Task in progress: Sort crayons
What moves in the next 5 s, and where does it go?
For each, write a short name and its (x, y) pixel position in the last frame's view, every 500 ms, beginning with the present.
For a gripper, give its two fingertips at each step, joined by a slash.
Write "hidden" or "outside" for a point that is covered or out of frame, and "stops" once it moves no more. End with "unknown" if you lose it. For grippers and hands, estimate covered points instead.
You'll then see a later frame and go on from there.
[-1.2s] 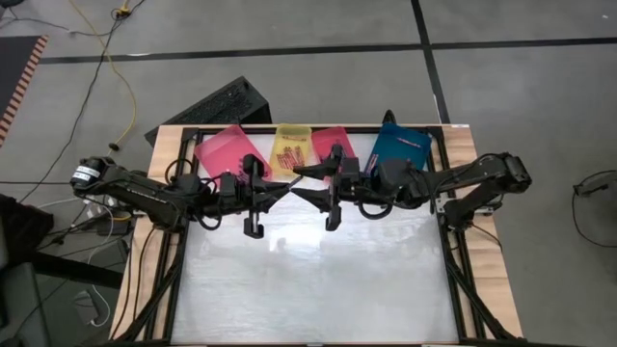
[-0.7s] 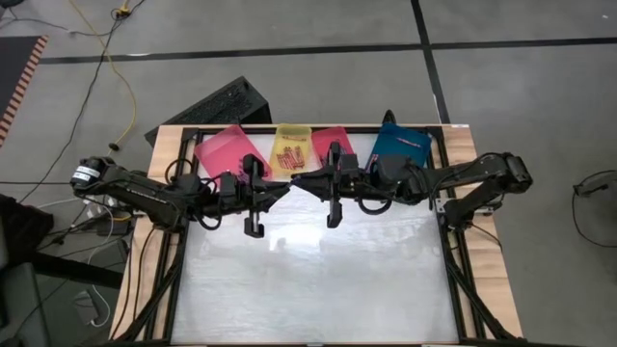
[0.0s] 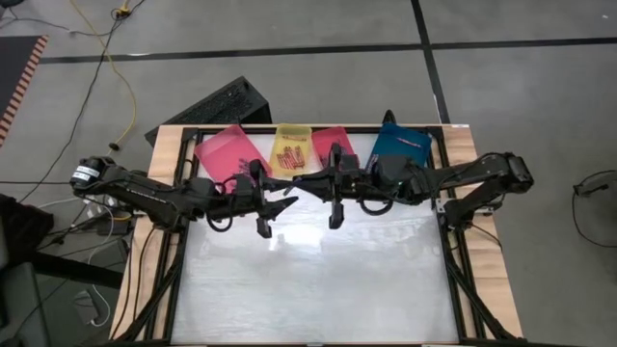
dark blue crayon: (291, 186) (317, 140) (335, 128) (337, 154) (327, 164) stops
robot's left gripper: (295, 182)/(297, 194) (280, 173)/(284, 185) (275, 175)/(279, 186) (276, 177)/(280, 188) (276, 178)/(280, 188) (275, 181)/(279, 192) (276, 181)/(280, 191) (261, 174)/(261, 185) (210, 148)/(210, 158) (215, 166)/(214, 174) (230, 182)/(230, 190)
robot's right gripper: (296, 179)/(296, 179) (322, 133)/(322, 133) (330, 122)/(330, 122) (337, 143)/(337, 143) (330, 150)/(333, 148) (329, 129)/(334, 125) (374, 135)/(376, 128) (392, 175)/(391, 167) (406, 180)/(406, 172) (402, 190)/(402, 183) (399, 200)/(400, 193)

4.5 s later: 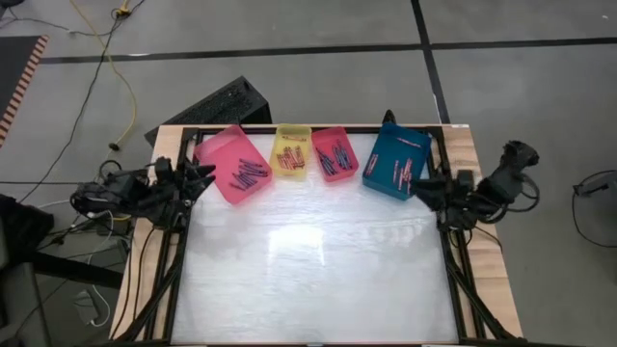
robot's left gripper: (215, 166)/(214, 174) (230, 182)/(230, 190) (240, 195)/(240, 202) (241, 198)/(240, 206) stops
robot's right gripper: (402, 190)/(402, 183) (399, 200)/(400, 193) (394, 209)/(394, 202) stops

